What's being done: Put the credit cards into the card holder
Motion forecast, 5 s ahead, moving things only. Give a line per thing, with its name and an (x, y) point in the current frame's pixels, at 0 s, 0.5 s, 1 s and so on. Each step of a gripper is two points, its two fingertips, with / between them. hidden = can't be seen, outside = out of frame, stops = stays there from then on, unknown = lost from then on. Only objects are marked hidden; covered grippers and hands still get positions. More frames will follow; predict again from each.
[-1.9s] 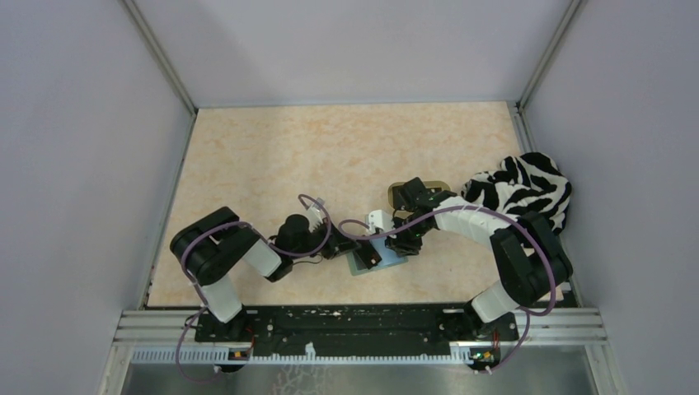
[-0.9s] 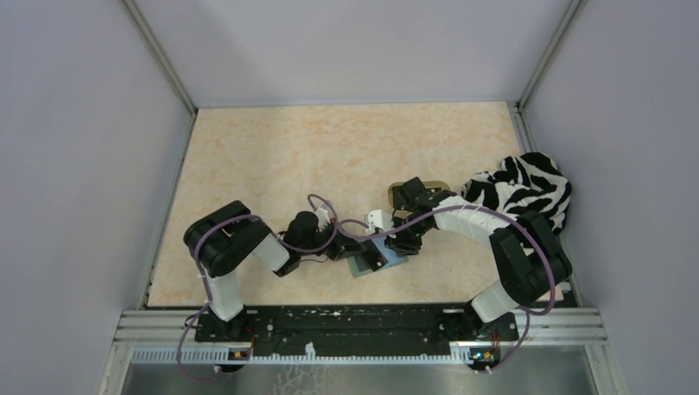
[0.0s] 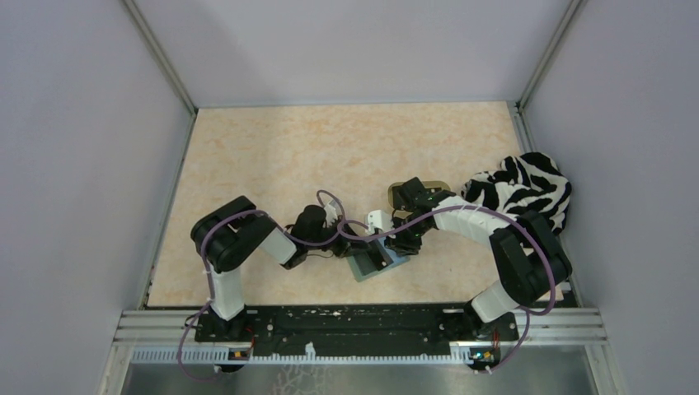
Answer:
robot's left gripper: (372, 248)/(372, 248) (372, 249)/(372, 248) (372, 249)/(372, 248) (372, 249)/(372, 248) (372, 249)/(372, 248) (372, 249)/(373, 248) (372, 250)/(374, 249) (372, 250)/(374, 249) (370, 248)/(372, 247) (362, 235)/(365, 234) (322, 210)/(342, 215)
robot's right gripper: (398, 255)/(397, 247) (398, 256)/(397, 246) (391, 256)/(389, 246) (371, 266)/(371, 266) (365, 268)/(365, 268) (367, 263)/(367, 263) (370, 258)/(370, 258) (375, 254)/(375, 254) (380, 249)/(380, 249) (385, 237)/(385, 237) (387, 229)/(388, 219)

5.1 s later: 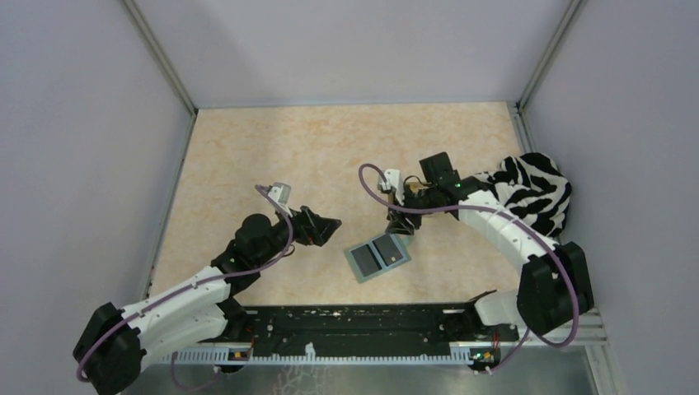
black credit card: (388, 250) (388, 250) (388, 250) (387, 250) (385, 250) (381, 251) (378, 252) (379, 248) (376, 249) (372, 253) (368, 258)
robot's left gripper: (320, 215)/(339, 220) (323, 240)/(337, 242) (336, 250)/(345, 250) (341, 256)/(348, 255) (343, 259)/(350, 258) (345, 257)/(350, 256) (350, 253)/(353, 252) (356, 254)/(359, 254) (358, 253)/(363, 253) (352, 261)/(360, 259) (354, 259)/(361, 257)
robot's right gripper: (386, 230)/(388, 219) (390, 243)/(393, 235) (392, 245)/(395, 239) (392, 246)/(395, 242) (387, 246)/(390, 243) (382, 246)/(384, 244) (378, 248)/(380, 246) (373, 250)/(375, 249) (367, 259)/(368, 257) stops

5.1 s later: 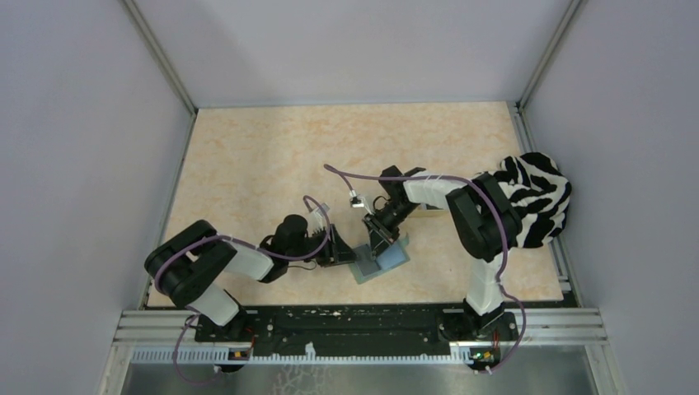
robot's left gripper: (353, 259)/(360, 257) (339, 241)/(350, 242) (335, 191)/(357, 203) (318, 190)/(342, 207) (308, 193)/(334, 210) stops
robot's right gripper: (372, 259)/(372, 258) (396, 205)/(401, 196) (400, 184)/(415, 176) (407, 191)/(418, 192) (407, 196)/(416, 199) (403, 195)/(411, 198) (399, 190)/(405, 194) (392, 197)/(399, 201) (393, 200)/(400, 203) (401, 196)/(406, 200) (412, 194)/(415, 196)

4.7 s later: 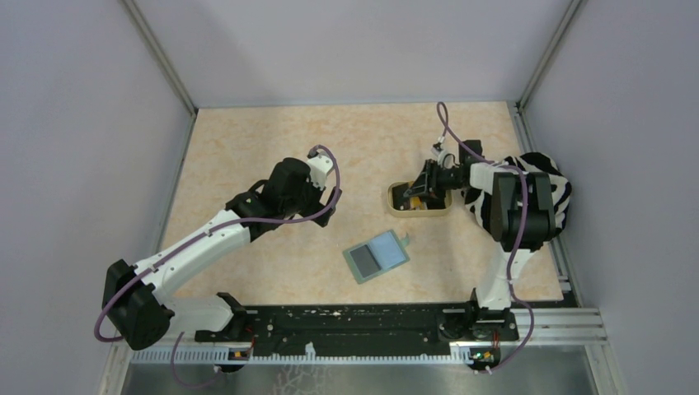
gold credit card: (416, 197) (418, 194) (429, 183) (434, 172) (428, 173) (416, 176) (401, 183) (385, 192) (381, 196) (381, 199) (380, 204)
robot's left gripper: (307, 192)/(333, 209) (307, 192)/(333, 209) (307, 192)/(333, 209) (307, 193)/(333, 210) (307, 194)/(333, 211) (325, 201)/(349, 215) (362, 216)/(370, 223) (380, 204)/(382, 206) (382, 207)/(384, 209) (376, 203)/(379, 204) (375, 202)/(375, 202)
robot's right gripper: (405, 195)/(409, 198) (415, 196)/(415, 196) (430, 185)/(430, 185) (435, 173)/(435, 173) (430, 173)/(430, 173) (419, 176)/(419, 176) (393, 186)/(393, 186) (383, 193)/(383, 193) (380, 195)/(380, 195) (379, 199)/(379, 199) (379, 201)/(379, 201)

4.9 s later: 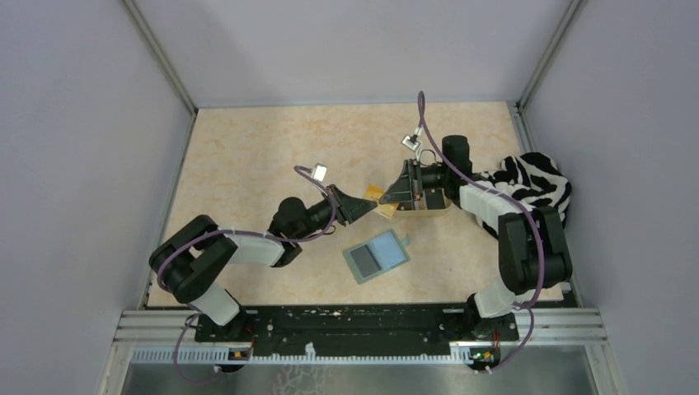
gold credit card: (380, 202) (379, 217) (373, 235) (374, 238) (379, 235) (381, 242) (383, 248) stops
robot's left gripper: (375, 202)/(375, 202) (367, 214)/(367, 214) (367, 234)/(367, 234) (365, 231)/(368, 236) (330, 238)/(342, 243) (343, 248)/(345, 248) (359, 262)/(360, 262) stops
robot's right gripper: (379, 200)/(379, 200) (382, 203)/(383, 195) (374, 229)/(373, 225) (372, 229)/(372, 229) (379, 223)/(379, 223) (383, 236)/(383, 236) (383, 238)/(383, 238) (384, 234)/(384, 234) (382, 239)/(382, 239) stops

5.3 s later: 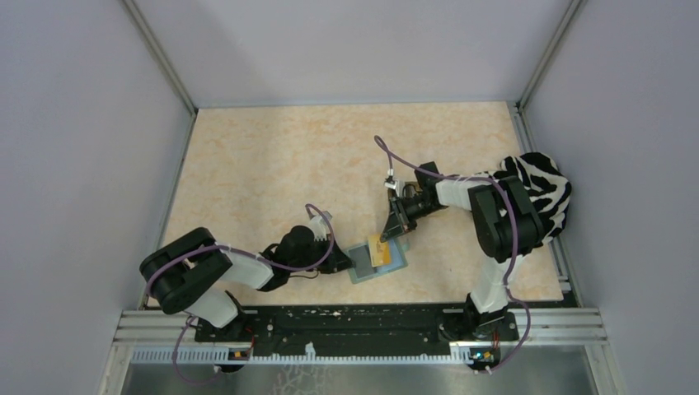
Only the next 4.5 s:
gold credit card: (379, 250) (380, 257) (379, 260) (379, 260) (378, 260) (376, 260) (372, 260) stops
robot's left gripper: (354, 263)/(354, 263) (354, 263)/(354, 263) (355, 262)/(355, 262) (355, 262)/(355, 262) (355, 262)/(355, 262) (355, 263)/(355, 263) (355, 262)/(356, 262) (351, 253)/(352, 253) (337, 266)/(337, 266) (347, 266)/(347, 266)
robot's right gripper: (381, 240)/(381, 240) (381, 247)/(381, 247) (380, 249)/(380, 249) (381, 250)/(381, 250) (380, 250)/(380, 250) (377, 250)/(377, 250) (372, 249)/(372, 249) (371, 250)/(372, 250) (369, 251)/(370, 251) (366, 251)/(366, 251)

